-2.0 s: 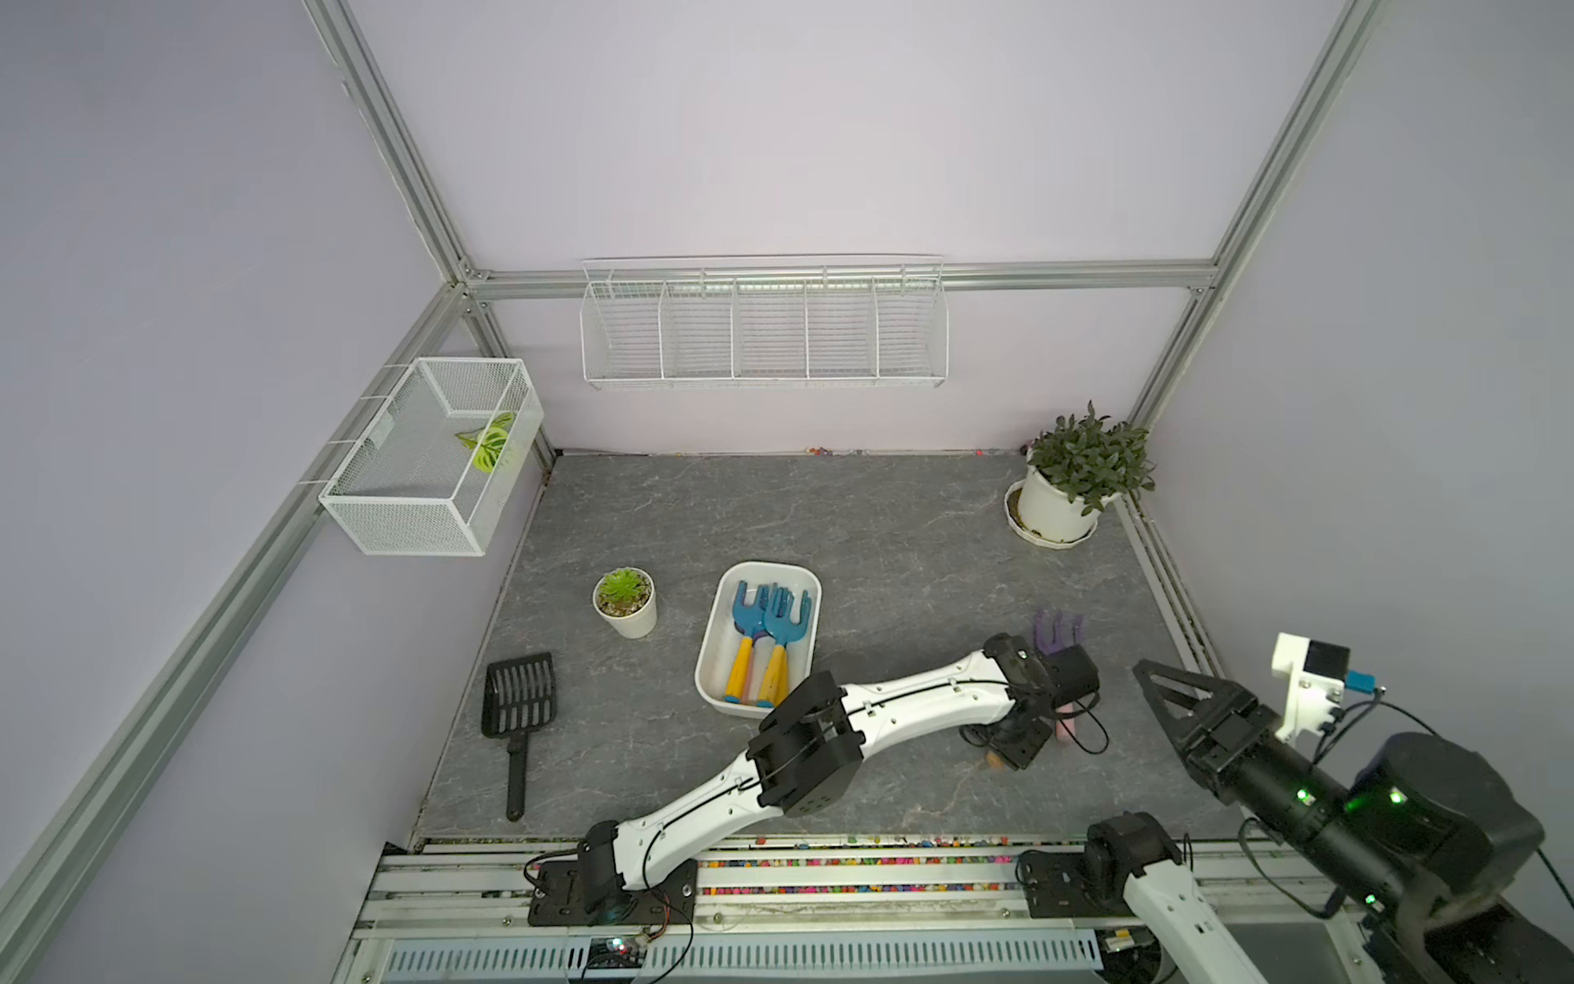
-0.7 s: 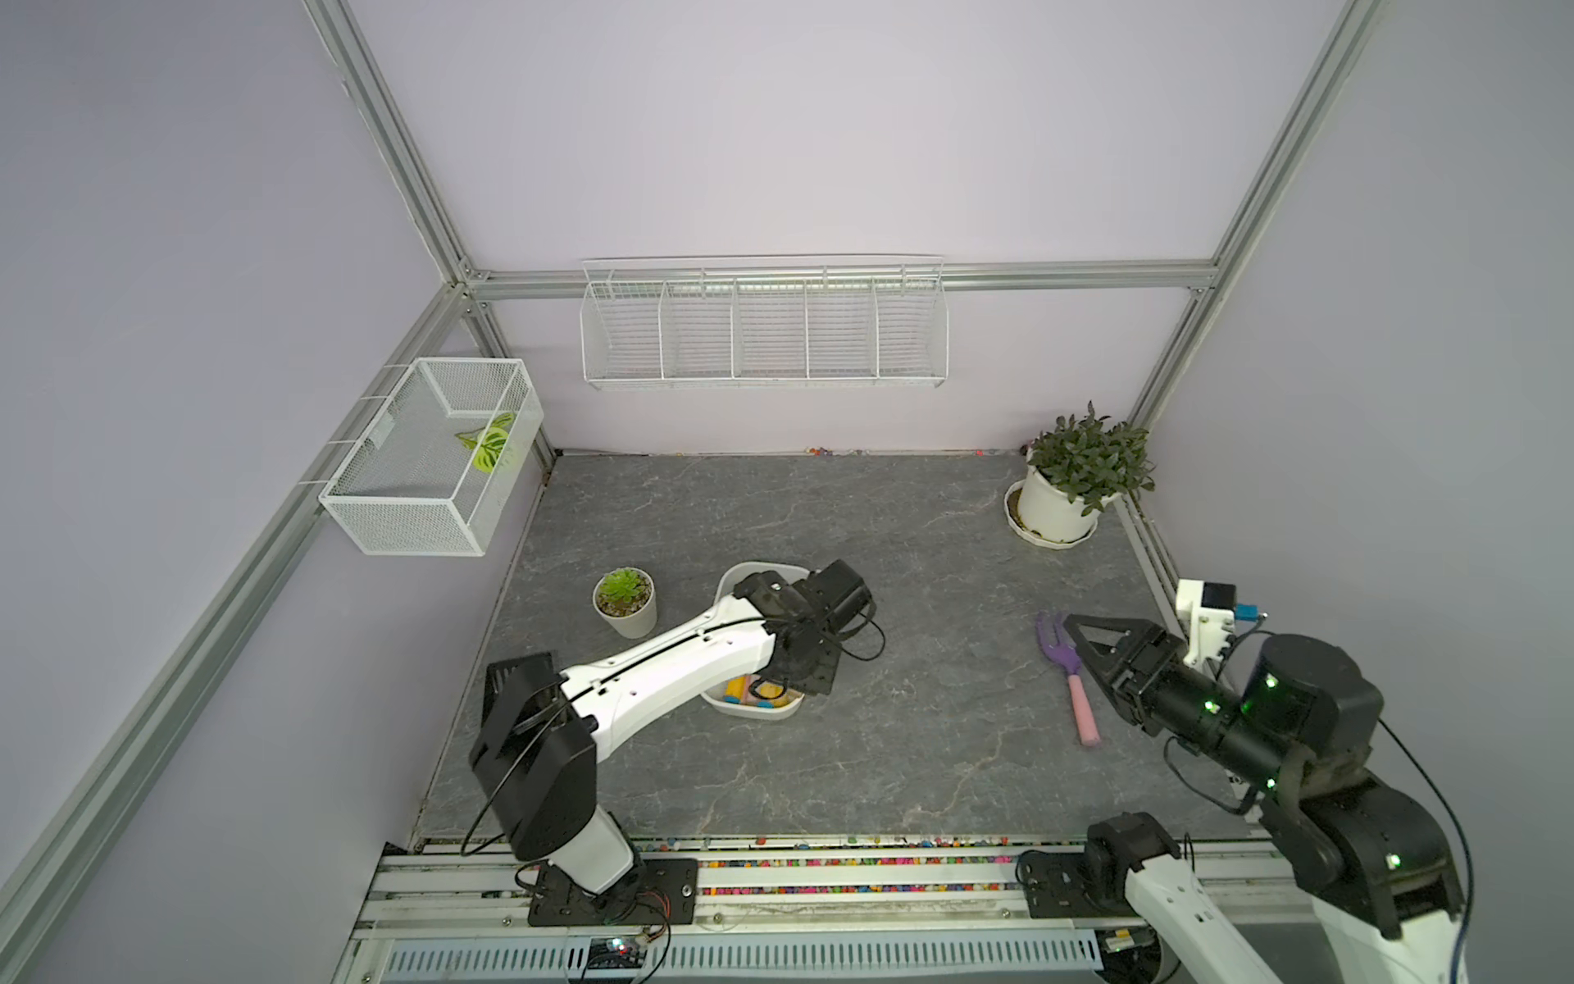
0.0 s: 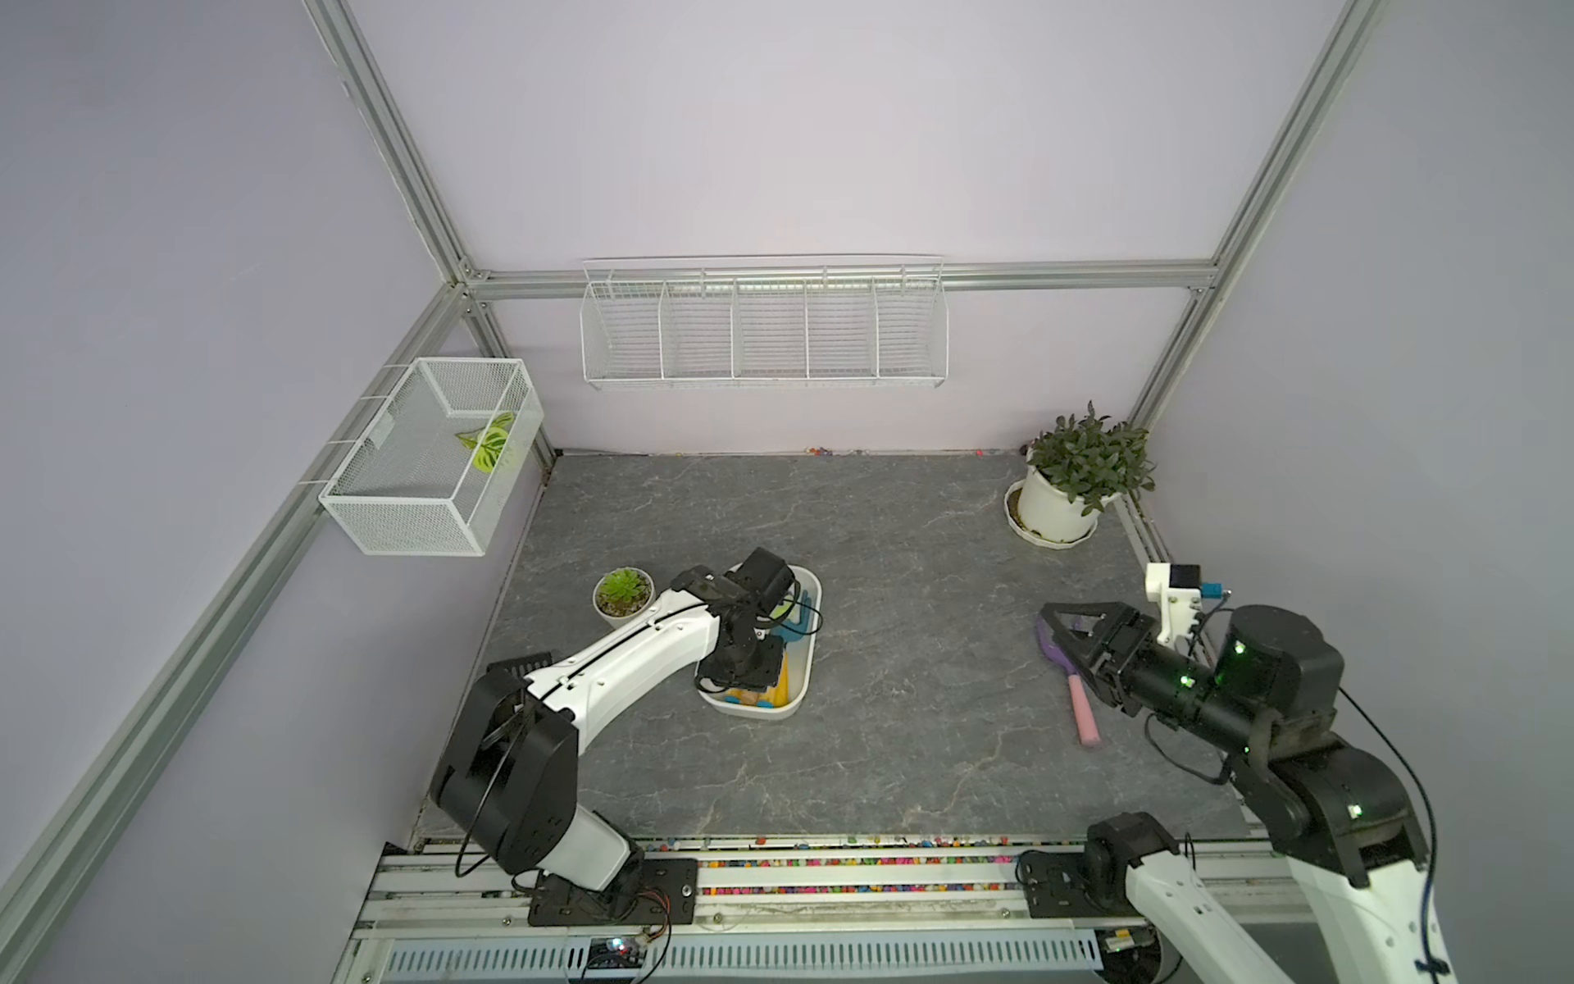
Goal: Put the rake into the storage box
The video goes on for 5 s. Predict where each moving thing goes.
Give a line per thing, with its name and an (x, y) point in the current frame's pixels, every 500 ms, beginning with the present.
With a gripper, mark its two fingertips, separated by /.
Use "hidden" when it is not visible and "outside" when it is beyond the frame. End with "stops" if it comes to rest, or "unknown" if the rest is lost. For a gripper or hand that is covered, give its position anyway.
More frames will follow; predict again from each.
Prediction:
left gripper: (760, 681)/(740, 676) (765, 677)/(735, 674) (740, 615)/(740, 586) (755, 623)/(750, 595) (771, 616)/(761, 592) (786, 594)/(774, 573) (792, 583)/(779, 563) stops
right gripper: (1040, 608)/(1055, 637) (1038, 613)/(1053, 640) (1028, 615)/(1045, 647) (1038, 633)/(1061, 657) (1043, 636)/(1073, 648) (1052, 656)/(1083, 661) (1055, 676)/(1089, 679) (1051, 676)/(1081, 681) (1047, 666)/(1073, 669) (1044, 668)/(1067, 671) (1035, 674)/(1057, 676)

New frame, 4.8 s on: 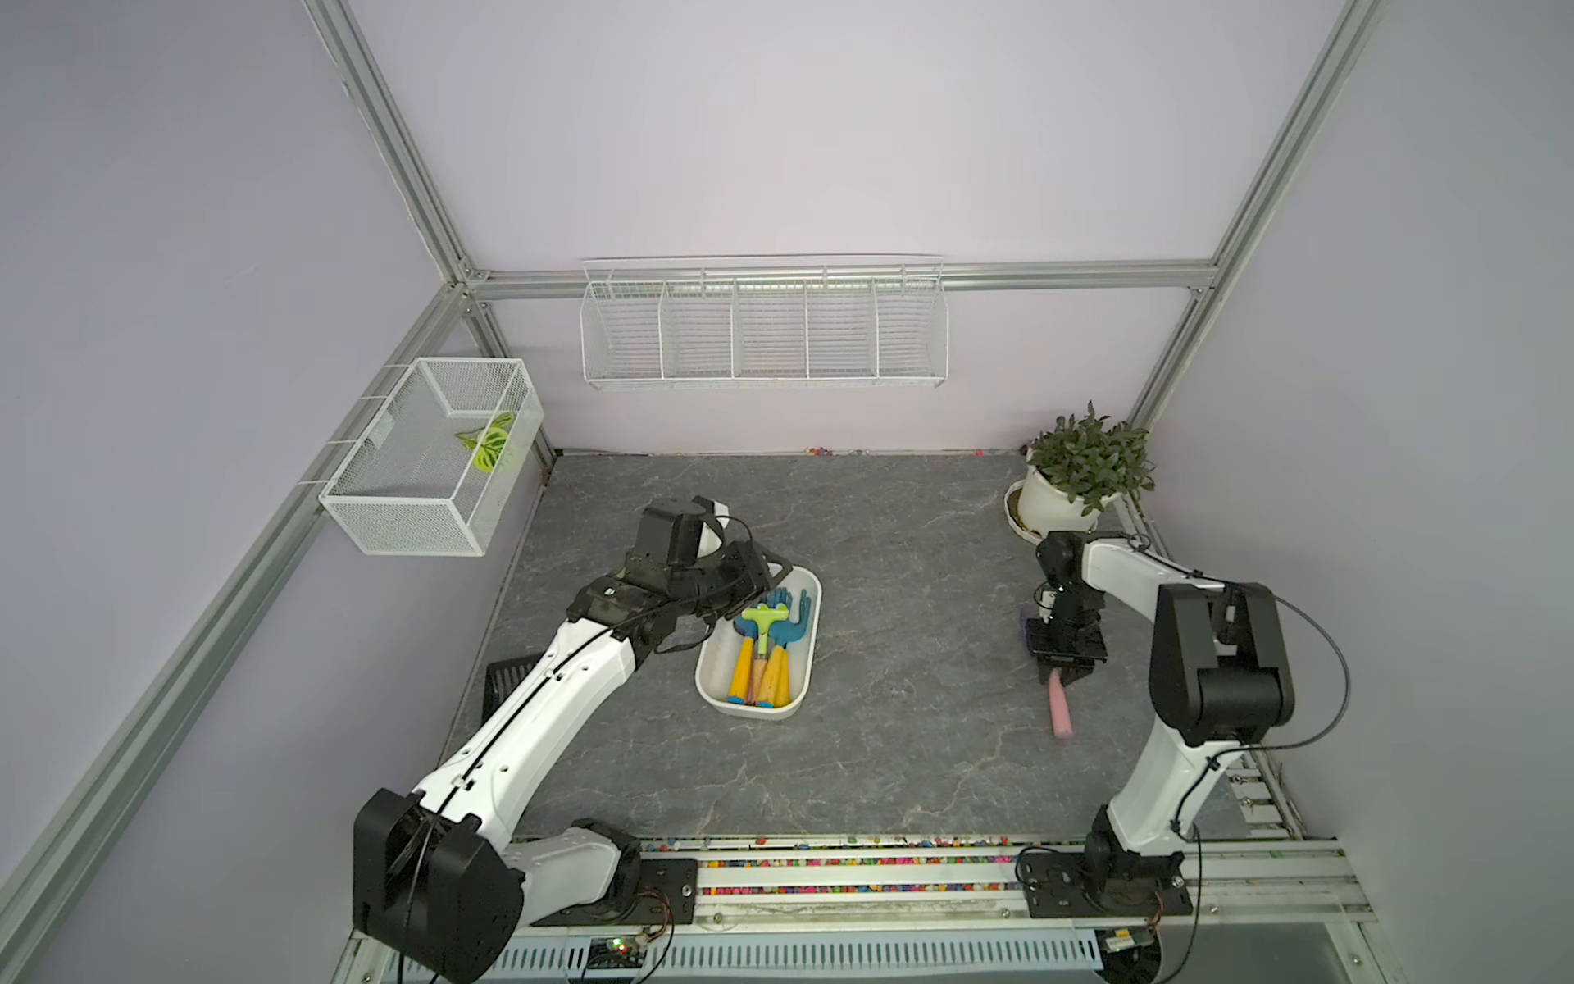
purple rake with pink handle: (1050, 667) (1030, 662) (905, 607) (745, 557) (723, 581) (766, 610) (799, 632) (793, 630) (784, 647) stops
left gripper: (790, 578)/(777, 558) (782, 585)/(767, 566) (762, 596)/(748, 576) (736, 618)/(721, 596) stops
right gripper: (1043, 674)/(1065, 676) (1023, 674)/(1045, 676) (893, 619)/(911, 627) (730, 574)/(743, 589) (712, 592)/(726, 607) (757, 619)/(771, 632) (791, 639)/(806, 651) (788, 633)/(803, 647) (792, 626)/(813, 649) (792, 650)/(802, 668) (792, 670)/(806, 685)

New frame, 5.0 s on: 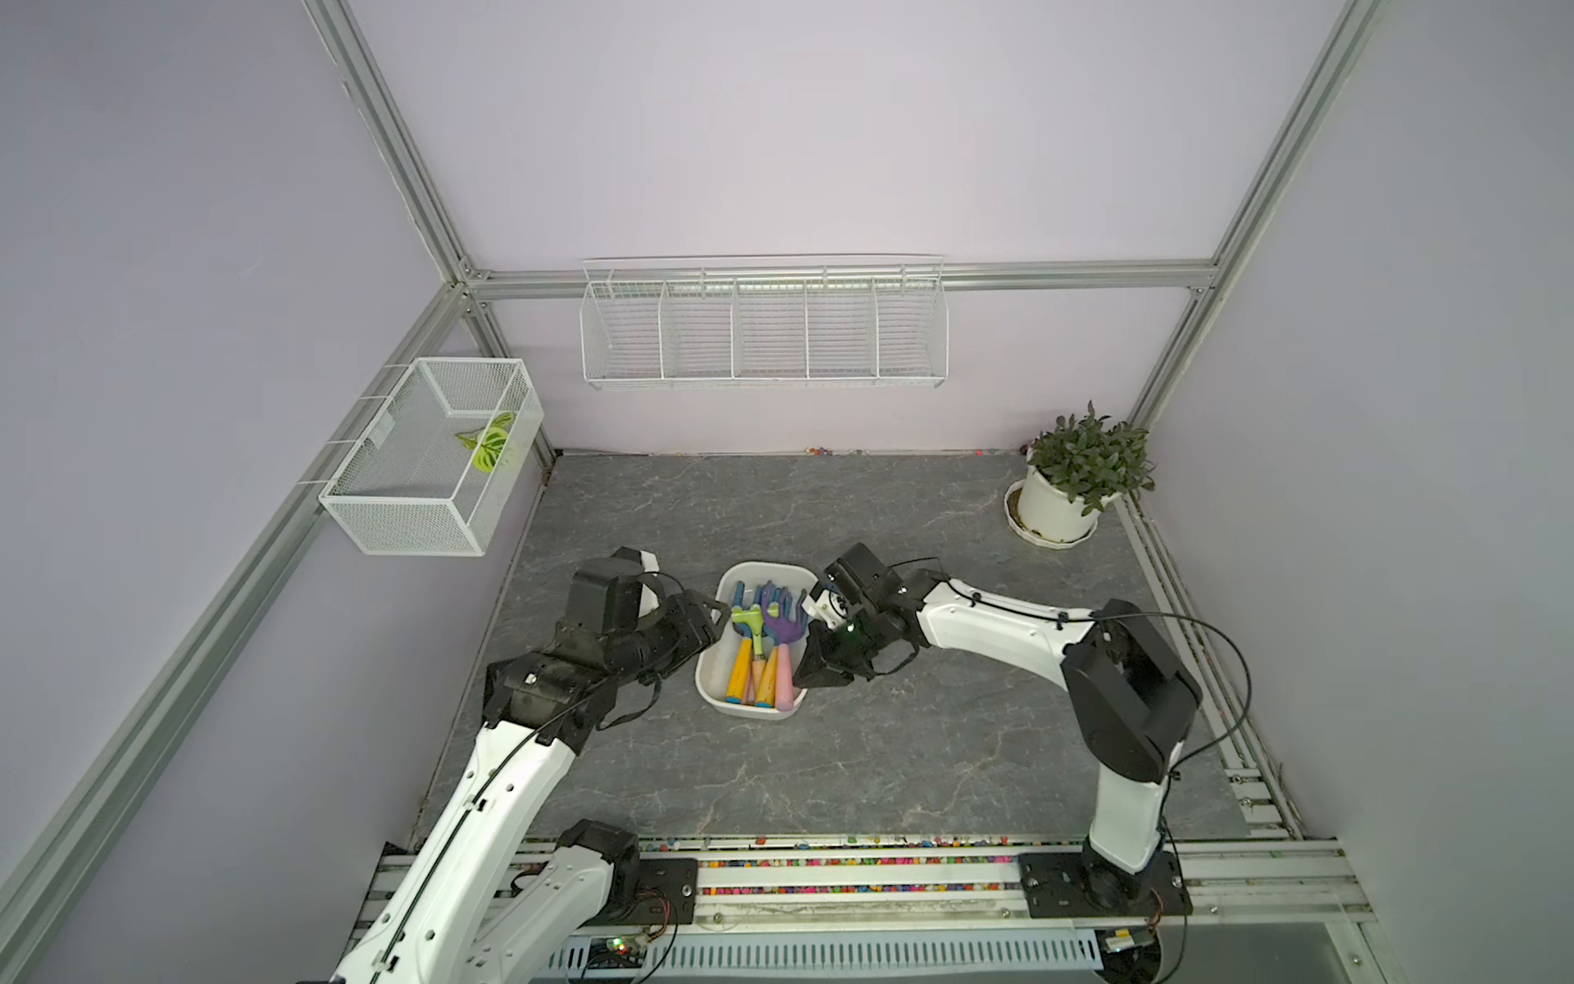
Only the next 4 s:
left gripper: (725, 617)/(711, 598) (728, 617)/(713, 598) (728, 617)/(713, 598) (728, 617)/(713, 598) (702, 607)/(685, 574) (658, 620)/(635, 573) (644, 665)/(616, 627) (643, 637)/(613, 606) (656, 611)/(631, 584)
right gripper: (792, 672)/(807, 686) (777, 659)/(790, 674) (764, 678)/(780, 691) (763, 689)/(783, 702) (810, 636)/(830, 656) (935, 571)/(946, 605) (1038, 590)/(1034, 626) (1029, 599)/(1024, 633) (1021, 586)/(1016, 620)

